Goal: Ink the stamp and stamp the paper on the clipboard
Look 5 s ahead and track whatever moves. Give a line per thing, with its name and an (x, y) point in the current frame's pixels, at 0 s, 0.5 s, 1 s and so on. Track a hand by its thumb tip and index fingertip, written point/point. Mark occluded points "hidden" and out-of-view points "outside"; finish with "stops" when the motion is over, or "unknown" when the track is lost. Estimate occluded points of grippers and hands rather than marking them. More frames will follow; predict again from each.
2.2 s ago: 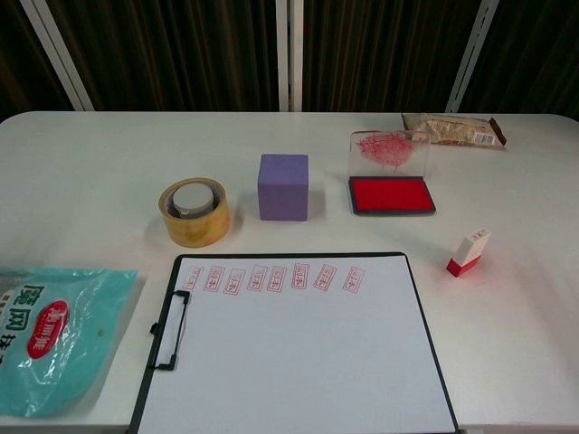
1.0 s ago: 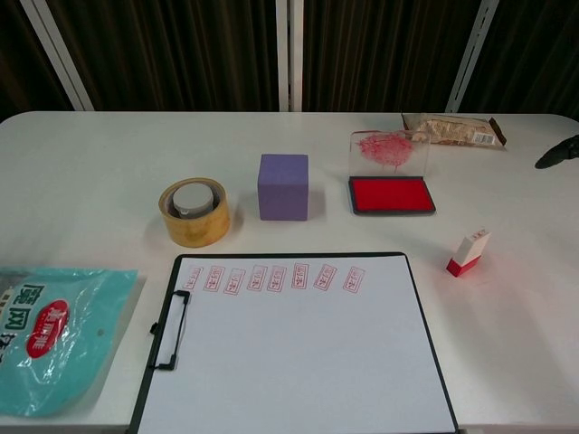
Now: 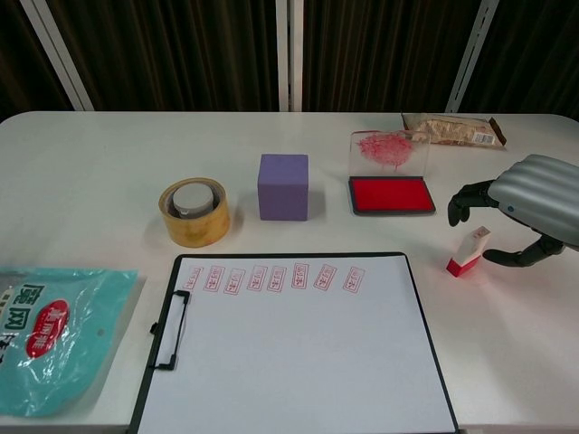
white and red stamp: (469, 252) (469, 252) (466, 249) (455, 209) (439, 177) (419, 176) (408, 182) (405, 184) (408, 184) (408, 181) (405, 178)
silver and black robot hand: (484, 254)/(453, 224) (475, 256)/(453, 236) (470, 252)/(457, 240) (458, 212)/(449, 199) (439, 178)/(432, 165) (417, 175)/(410, 162) (405, 183)/(398, 169) (401, 188)/(393, 174) (402, 190)/(395, 176) (402, 188)/(395, 174) (400, 183)/(394, 170)

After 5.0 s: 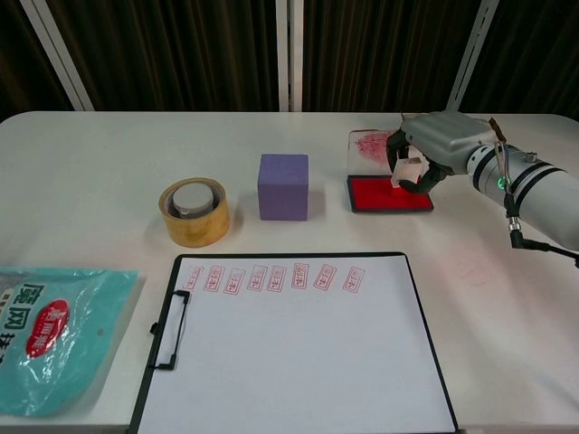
white and red stamp: (405, 178) (409, 165) (407, 194) (405, 227) (407, 252) (401, 257) (392, 263) (387, 264) (384, 266) stops
silver and black robot hand: (400, 183)/(394, 170) (403, 172)/(396, 159) (407, 203)/(396, 192) (410, 236)/(396, 227) (414, 261)/(397, 255) (407, 265)/(391, 261) (399, 270)/(382, 267) (394, 271)/(378, 268) (389, 274)/(375, 271) stops

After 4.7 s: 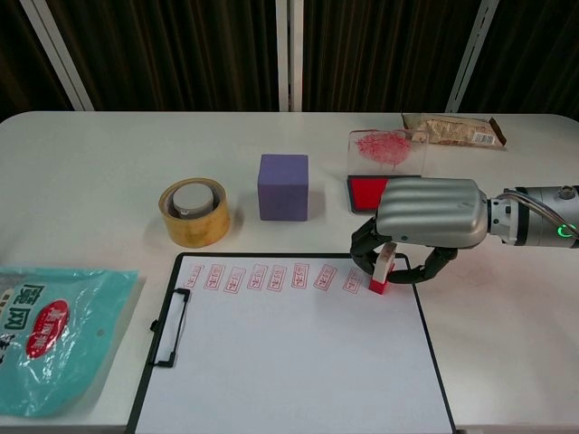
white and red stamp: (383, 268) (382, 268) (374, 234) (422, 169) (495, 200) (502, 235) (493, 249) (489, 254) stops
silver and black robot hand: (388, 277)/(374, 273) (386, 278)/(373, 274) (377, 245)/(364, 238) (423, 182)/(411, 173) (496, 210)/(484, 201) (503, 245)/(492, 235) (493, 259)/(482, 248) (490, 263)/(478, 253) (485, 268)/(474, 257) (485, 270)/(475, 258) (489, 270)/(472, 248)

